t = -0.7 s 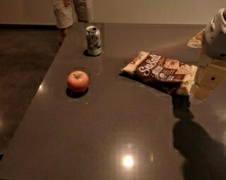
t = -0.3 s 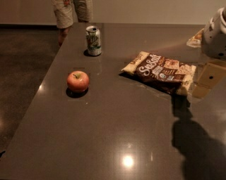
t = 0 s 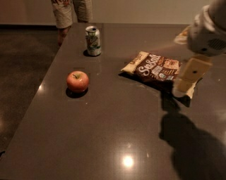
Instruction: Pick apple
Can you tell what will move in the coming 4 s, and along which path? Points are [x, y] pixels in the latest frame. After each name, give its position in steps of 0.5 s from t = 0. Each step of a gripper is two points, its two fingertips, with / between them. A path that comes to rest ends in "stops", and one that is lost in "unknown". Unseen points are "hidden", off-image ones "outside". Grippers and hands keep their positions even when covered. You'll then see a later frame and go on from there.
red apple: [78, 82] [78, 82] [78, 82] [78, 82] [78, 82] [78, 82] [77, 81] [77, 76] [79, 66]
robot gripper: [177, 95]/[176, 41] [149, 92]/[148, 45] [123, 96]/[124, 52] [101, 101]/[103, 59] [85, 104]/[88, 62] [77, 102]/[79, 65] [75, 95]/[77, 69] [75, 87]/[78, 68] [77, 76]/[79, 57]

